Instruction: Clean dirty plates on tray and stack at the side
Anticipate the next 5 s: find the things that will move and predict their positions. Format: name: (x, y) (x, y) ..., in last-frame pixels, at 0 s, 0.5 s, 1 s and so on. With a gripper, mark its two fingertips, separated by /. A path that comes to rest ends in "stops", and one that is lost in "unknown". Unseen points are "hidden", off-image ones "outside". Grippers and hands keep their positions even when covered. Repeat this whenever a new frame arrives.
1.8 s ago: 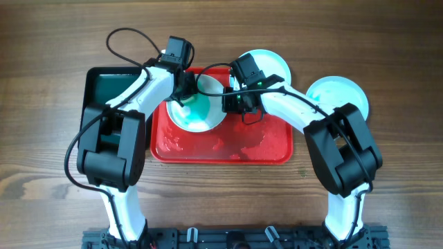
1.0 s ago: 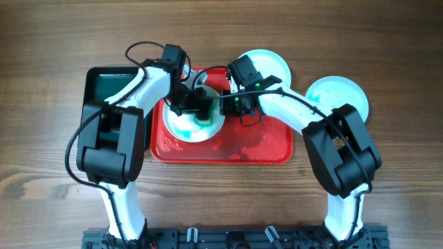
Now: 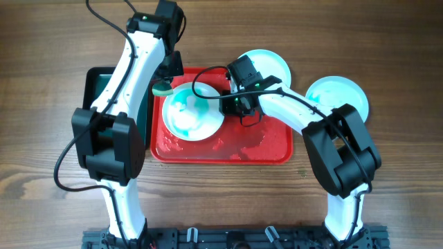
pale blue plate: (193, 111) (214, 101) (227, 91) (234, 80) (232, 99) (272, 91) (333, 89) (336, 104) stops
pale blue plate: (260, 79) (260, 79) (260, 79) (260, 79) (260, 79) (260, 79) (260, 79) (255, 83) (241, 94) (230, 103) (231, 105)
green sponge: (163, 87) (162, 85) (162, 84) (164, 84) (165, 84) (165, 83) (167, 81) stops
robot's left gripper: (162, 80)/(162, 80) (164, 80)/(164, 80) (164, 76)/(164, 76) (164, 77)/(164, 77) (164, 77)/(164, 77) (165, 75)/(165, 75) (168, 72)/(168, 72) stops
robot's right gripper: (221, 110)/(225, 110) (240, 99)/(240, 99) (268, 90)/(268, 90) (259, 87)/(259, 87) (251, 97)/(251, 97) (303, 83)/(303, 83) (374, 102)/(375, 103) (334, 82)/(351, 93) (276, 96)/(284, 102) (249, 118)/(258, 121) (258, 91)/(266, 88)

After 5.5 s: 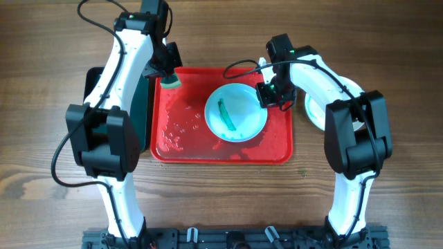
pale blue plate: (236, 112) (205, 96) (204, 96) (204, 95) (204, 95) (203, 96) (201, 98) (200, 99) (201, 98) (200, 99) (225, 92)
green sponge: (170, 80) (171, 81) (182, 84) (190, 89) (202, 89) (203, 89) (199, 89) (195, 90) (210, 96) (196, 99) (172, 85)
robot's left gripper: (170, 73)/(170, 73) (170, 73)/(171, 73) (180, 78)/(180, 78) (191, 84)/(192, 84) (211, 101)/(211, 101) (186, 100)/(186, 100) (207, 118)/(207, 118) (188, 82)/(188, 82) (207, 117)/(207, 117) (195, 81)/(195, 81) (164, 68)/(164, 68)
robot's right gripper: (263, 106)/(264, 106) (234, 100)/(235, 100) (233, 99)/(233, 99) (232, 100)/(233, 100) (232, 100)/(233, 100) (228, 102)/(228, 102) (228, 103)/(229, 103) (231, 99)/(231, 99) (229, 102)/(229, 102) (230, 99)/(230, 99) (244, 103)/(244, 104)

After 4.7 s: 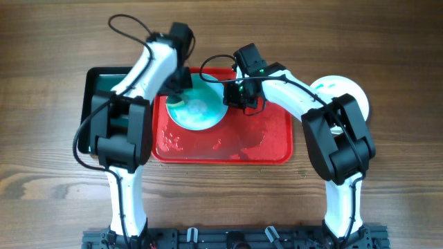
pale blue plate: (197, 101) (249, 85) (266, 73) (268, 64) (275, 79) (319, 97) (336, 104) stops
green sponge: (175, 98) (170, 73) (175, 78) (175, 78) (175, 78) (170, 82) (145, 95) (129, 104) stops
robot's left gripper: (174, 94)/(174, 94) (170, 65)/(170, 65) (175, 71)/(175, 71) (175, 71)/(175, 71) (175, 71)/(175, 71) (175, 71)/(175, 71) (134, 83)/(134, 83) (123, 106)/(138, 105) (90, 61)/(129, 55) stops
robot's right gripper: (226, 103)/(227, 103) (280, 84)/(281, 84) (287, 76)/(287, 76) (285, 68)/(286, 68) (311, 78)/(312, 79) (367, 120)/(371, 123) (319, 84)/(342, 92) (292, 87)/(316, 91) (301, 69)/(335, 73) (330, 61)/(376, 59) (310, 126)/(348, 118)

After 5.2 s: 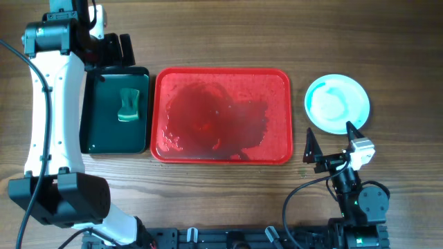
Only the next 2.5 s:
robot's left gripper: (93, 62)/(131, 57) (93, 62)/(131, 57) (102, 42)/(144, 41) (113, 93)/(155, 100) (124, 129)/(161, 134) (124, 129)/(161, 134)

